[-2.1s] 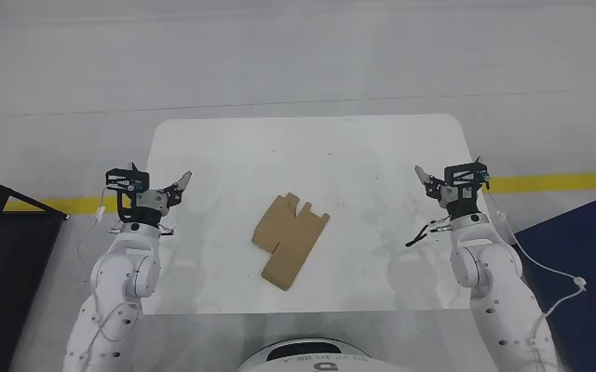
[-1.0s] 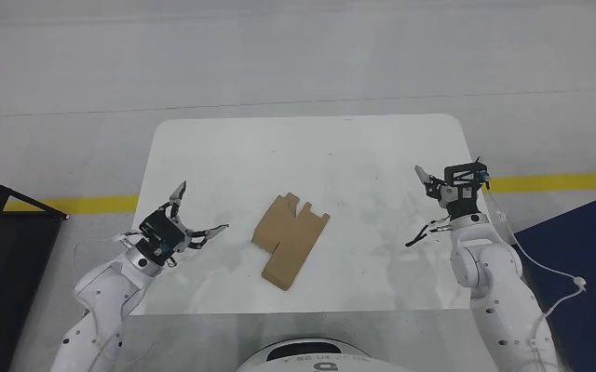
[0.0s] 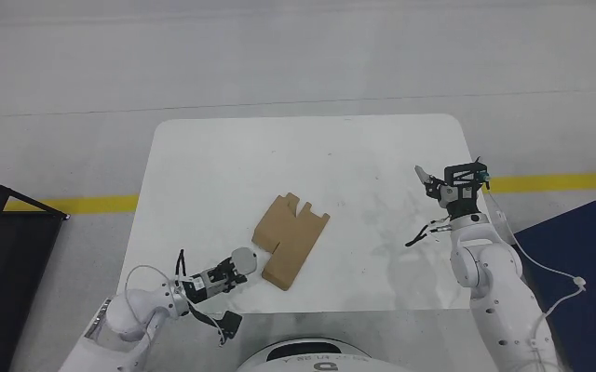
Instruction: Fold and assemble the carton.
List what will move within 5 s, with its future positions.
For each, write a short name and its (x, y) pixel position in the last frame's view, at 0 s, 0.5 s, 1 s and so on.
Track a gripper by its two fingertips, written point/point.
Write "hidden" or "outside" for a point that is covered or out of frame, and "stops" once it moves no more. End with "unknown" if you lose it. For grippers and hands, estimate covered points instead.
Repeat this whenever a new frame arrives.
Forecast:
brown cardboard carton: (290, 238) (290, 238) (290, 238) (291, 236) (286, 215) (270, 169) (273, 158) (237, 125) (224, 115) (227, 113) (256, 138)
robot's left gripper: (255, 255)/(246, 278) (268, 253)/(256, 273) (280, 258)/(266, 275) (288, 259)/(278, 267) (283, 242)/(283, 242) (245, 177)/(245, 178) (244, 176)/(244, 177) (184, 150)/(185, 150) (182, 149)/(182, 150) (182, 149)/(182, 150) (265, 207)/(265, 207)

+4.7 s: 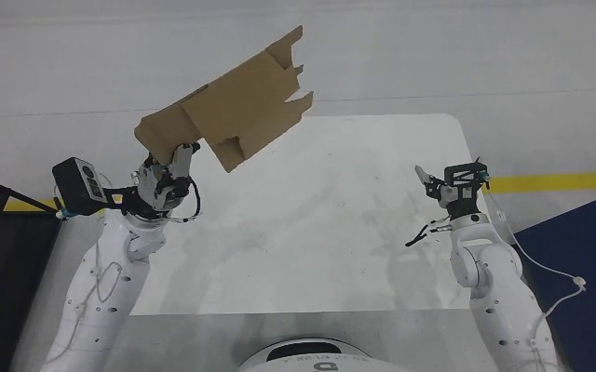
brown cardboard carton: (232, 105) (272, 160) (281, 154) (254, 131) (249, 133) (265, 142) (281, 150) (288, 167) (292, 189) (304, 209) (301, 217)
robot's left gripper: (188, 142)/(189, 143) (275, 222)/(275, 222) (263, 207)/(263, 207) (221, 179)/(221, 179) (223, 180)/(222, 180) (223, 180)/(222, 180) (244, 183)/(244, 183) (245, 178)/(245, 179) (273, 198)/(273, 198) (285, 213)/(285, 214) (292, 220)/(291, 220)
robot's right gripper: (413, 168)/(474, 158) (413, 168)/(474, 158) (413, 168)/(474, 158) (413, 168)/(474, 158) (413, 168)/(474, 158) (413, 168)/(474, 158) (413, 168)/(474, 158) (395, 174)/(452, 157) (337, 200)/(379, 163) (328, 218)/(355, 180) (326, 213)/(326, 212)

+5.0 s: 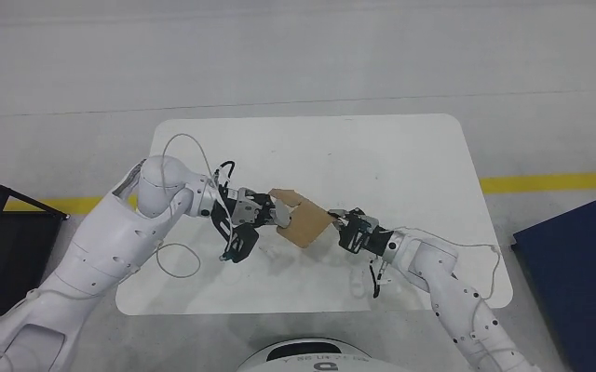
brown cardboard carton: (301, 217) (317, 193) (329, 185) (326, 197) (316, 212) (313, 211) (310, 199) (308, 187) (308, 185) (309, 187) (303, 181)
robot's left gripper: (292, 220)/(291, 220) (271, 176)/(258, 213) (274, 158)/(264, 208) (283, 161)/(271, 213) (302, 193)/(293, 214) (300, 207)/(300, 208) (288, 181)/(288, 182) (282, 171)/(282, 171) (301, 180)/(301, 180) (301, 174)/(301, 174) (292, 165)/(292, 166)
robot's right gripper: (326, 213)/(326, 212) (339, 205)/(339, 205) (347, 199)/(347, 198) (342, 206)/(342, 206) (336, 216)/(336, 215) (333, 221)/(333, 220) (366, 203)/(396, 173) (388, 214)/(432, 169) (335, 217)/(374, 169) (310, 248)/(339, 191) (314, 233)/(347, 180)

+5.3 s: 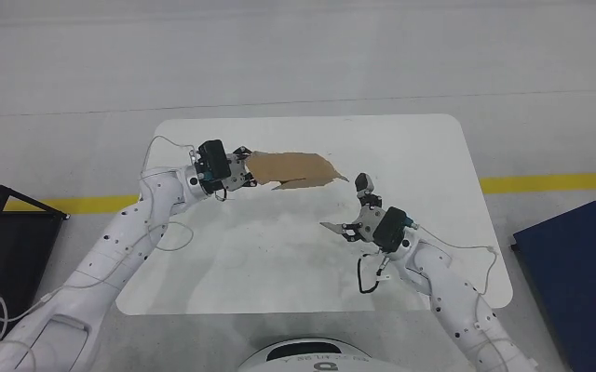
brown cardboard carton: (293, 170) (297, 158) (302, 155) (295, 155) (299, 153) (292, 157) (293, 168) (294, 179) (295, 191) (294, 188) (293, 184)
robot's left gripper: (280, 157)/(280, 158) (282, 147)/(282, 148) (289, 144)/(289, 144) (290, 138)/(290, 139) (287, 138)/(287, 139) (281, 140)/(281, 141) (284, 159)/(284, 159) (289, 166)/(289, 166) (293, 171)/(293, 172) (297, 178)/(297, 179) (289, 163)/(289, 163)
robot's right gripper: (320, 225)/(356, 174) (299, 232)/(339, 174) (297, 207)/(342, 153) (275, 227)/(302, 170) (284, 218)/(320, 161) (301, 224)/(342, 163) (351, 200)/(409, 152) (386, 182)/(440, 147) (338, 199)/(387, 148) (331, 206)/(376, 153) (337, 209)/(387, 155)

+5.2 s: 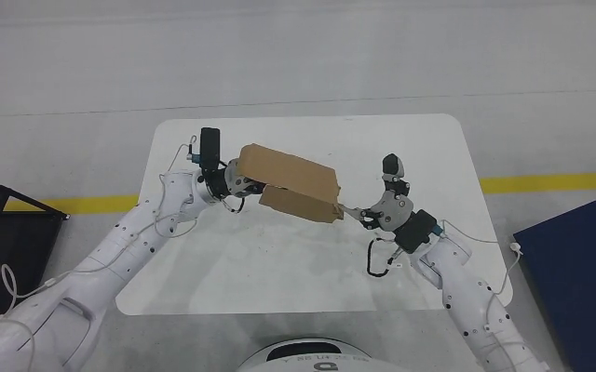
brown cardboard carton: (292, 183) (296, 189) (296, 197) (297, 195) (300, 189) (302, 190) (308, 193) (300, 185) (285, 171) (284, 172) (287, 180)
robot's left gripper: (289, 163)/(289, 164) (290, 171)/(290, 171) (303, 183)/(303, 184) (305, 177)/(305, 178) (297, 167)/(297, 168) (296, 166)/(297, 166) (304, 176)/(304, 177) (280, 148)/(280, 148) (279, 150)/(279, 151) (279, 150)/(279, 151) (287, 158)/(287, 158)
robot's right gripper: (337, 209)/(387, 155) (353, 200)/(408, 151) (321, 218)/(363, 159) (318, 222)/(362, 162) (345, 233)/(394, 170) (348, 233)/(396, 172) (337, 233)/(381, 171) (344, 246)/(384, 178) (324, 250)/(352, 187) (320, 249)/(347, 190) (305, 264)/(325, 201)

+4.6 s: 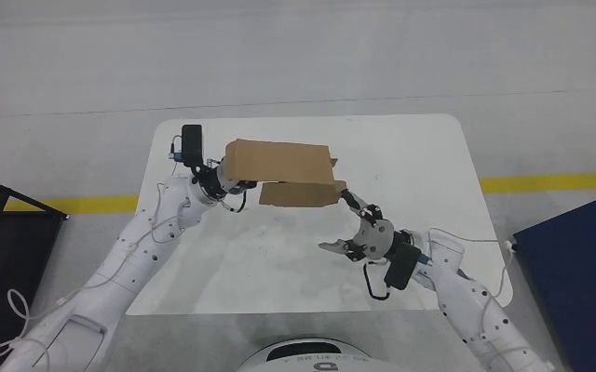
brown cardboard carton: (284, 173) (288, 181) (288, 182) (289, 183) (291, 182) (301, 178) (294, 189) (287, 200) (284, 202) (281, 202) (279, 202)
robot's left gripper: (279, 151)/(279, 152) (291, 161)/(291, 161) (291, 159)/(291, 160) (287, 157)/(287, 158) (288, 160)/(288, 161) (274, 143)/(276, 160) (222, 140)/(236, 200) (233, 168)/(242, 242) (236, 168)/(246, 238) (261, 189)/(265, 254) (261, 192)/(265, 246)
robot's right gripper: (319, 250)/(345, 191) (301, 266)/(320, 202) (347, 257)/(379, 191) (338, 231)/(370, 186) (335, 222)/(345, 207) (336, 216)/(337, 215) (337, 203)/(337, 203) (325, 226)/(325, 225) (324, 230)/(324, 230) (312, 225)/(312, 224) (312, 229)/(312, 229)

